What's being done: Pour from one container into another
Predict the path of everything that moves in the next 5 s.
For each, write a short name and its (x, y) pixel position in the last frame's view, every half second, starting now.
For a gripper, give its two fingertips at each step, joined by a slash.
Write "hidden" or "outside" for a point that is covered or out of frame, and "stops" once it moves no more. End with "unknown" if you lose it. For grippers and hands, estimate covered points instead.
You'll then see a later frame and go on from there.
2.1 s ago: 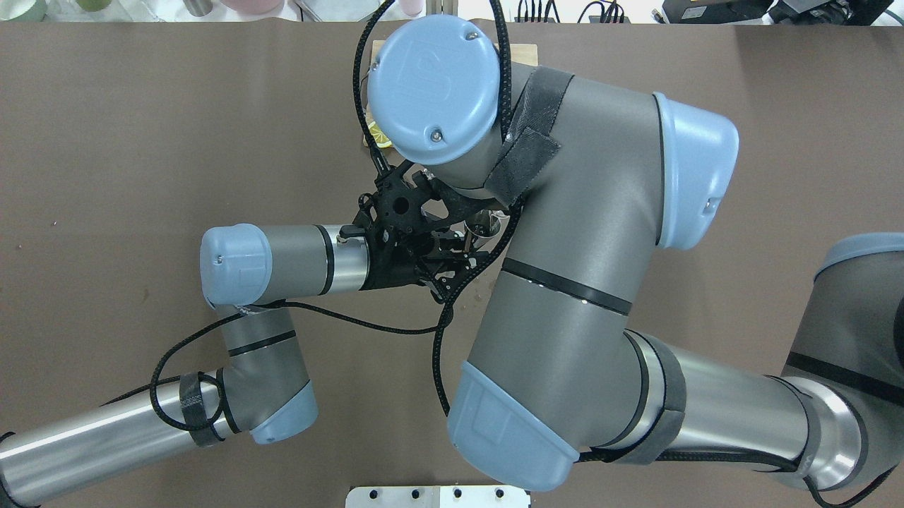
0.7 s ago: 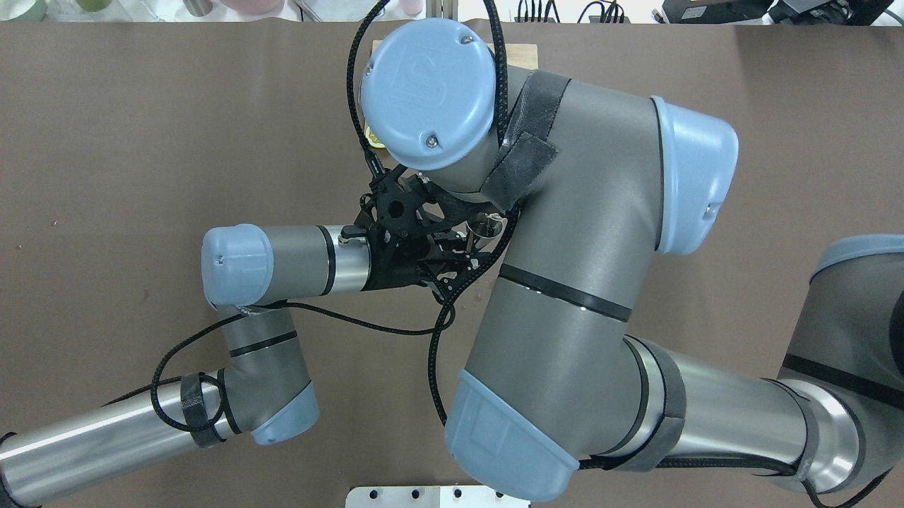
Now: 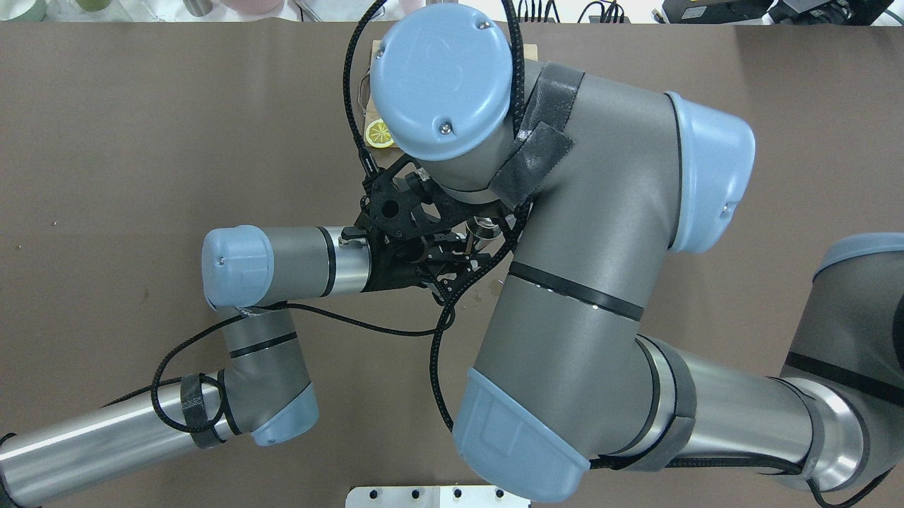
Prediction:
steel jigger: (483, 237) (483, 237) (481, 236) (457, 218) (433, 201) (396, 185) (330, 173) (265, 185) (223, 223) (218, 239) (230, 237)
clear shot glass: hidden (507, 208) (544, 198) (606, 182) (668, 166) (719, 154) (747, 149) (768, 151) (775, 159) (778, 165) (783, 171)
robot's left gripper: (483, 247)/(489, 259) (483, 248)/(489, 260) (483, 248)/(489, 260) (478, 237)/(484, 248) (446, 212)/(454, 223) (398, 191)/(407, 201) (325, 176)/(335, 184) (272, 183)/(284, 188) (223, 227)/(235, 230) (227, 238)/(239, 241) (263, 233)/(275, 235)
robot's right gripper: (509, 227)/(490, 193) (527, 223)/(510, 189) (576, 206)/(562, 171) (619, 198)/(607, 164) (668, 193)/(657, 160) (709, 182)/(699, 150) (740, 172)/(731, 142) (752, 176)/(743, 148) (757, 182)/(748, 155) (762, 188)/(753, 161) (772, 200)/(763, 174)

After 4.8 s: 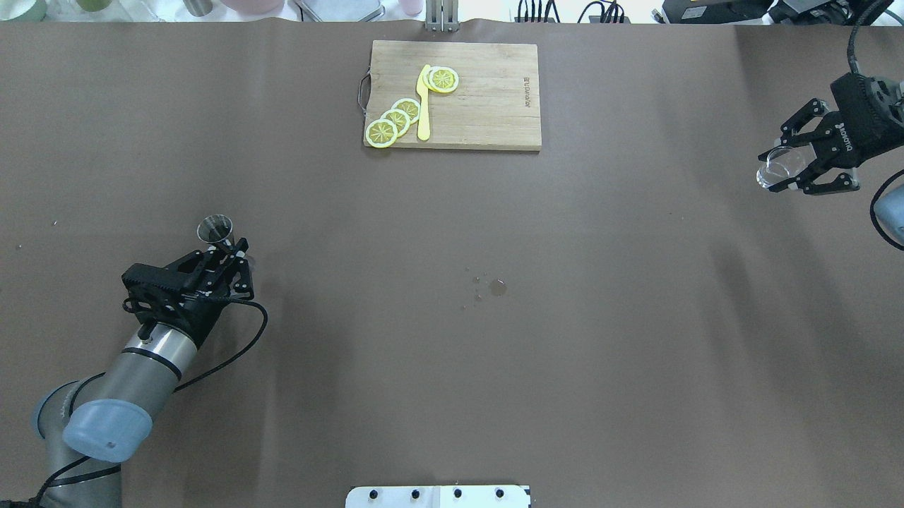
steel jigger: (225, 240) (240, 233) (254, 227) (258, 227) (261, 228) (265, 229) (268, 231) stops
clear shot glass: (780, 168) (788, 175) (795, 181) (788, 170) (768, 164) (734, 173) (718, 185) (721, 198) (723, 213) (722, 221) (722, 225)
robot's left gripper: (252, 236)/(264, 238) (266, 227)/(277, 229) (260, 224)/(272, 226) (262, 222)/(274, 224) (268, 223)/(280, 225) (271, 224)/(283, 226) (273, 225)/(285, 227) (275, 226)/(287, 228) (275, 226)/(287, 228) stops
robot's right gripper: (768, 195)/(759, 168) (777, 206)/(769, 179) (775, 201)/(770, 174) (767, 188)/(765, 161) (731, 180)/(733, 153) (703, 184)/(709, 159) (696, 199)/(703, 175) (698, 208)/(706, 186) (701, 222)/(709, 200) (701, 230)/(709, 209) (700, 233)/(708, 211)

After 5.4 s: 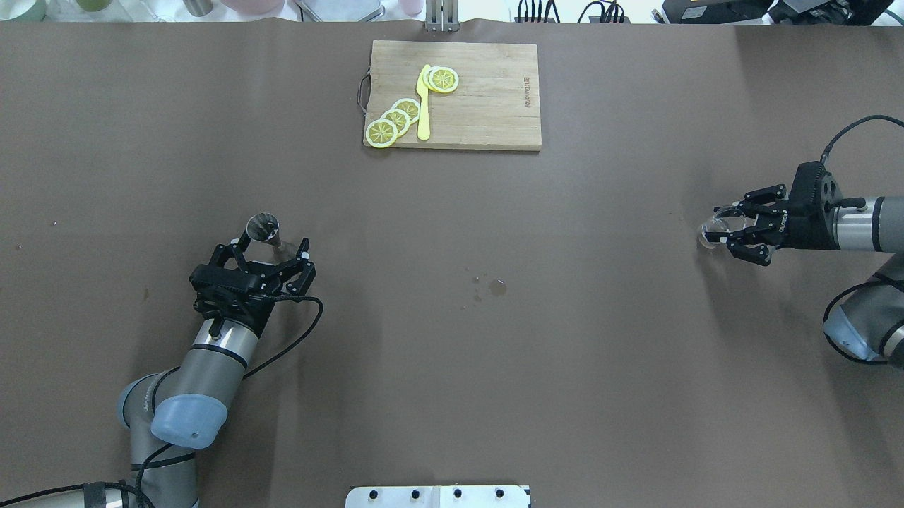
robot's left gripper: (256, 229)/(306, 239) (244, 247)/(296, 260) (231, 269)/(284, 286) (238, 264)/(291, 289) (231, 231)/(283, 261) (239, 210)/(289, 241) (205, 222)/(252, 246) (130, 196)/(178, 205) outside/(49, 149) outside/(3, 154) outside
robot's right gripper: (700, 235)/(708, 213) (700, 236)/(708, 215) (700, 237)/(708, 216) (701, 244)/(713, 209) (704, 247)/(718, 206) (717, 241)/(732, 198) (747, 213)/(765, 169) (789, 175)/(818, 139) (838, 147)/(879, 121) (889, 153)/outside outside

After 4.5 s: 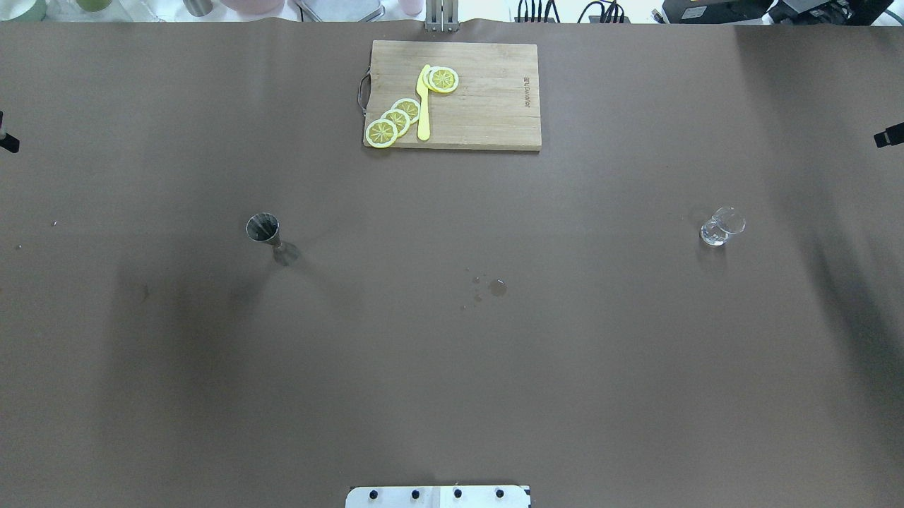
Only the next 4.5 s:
robot's right gripper: (894, 156)/outside outside outside outside outside outside stops

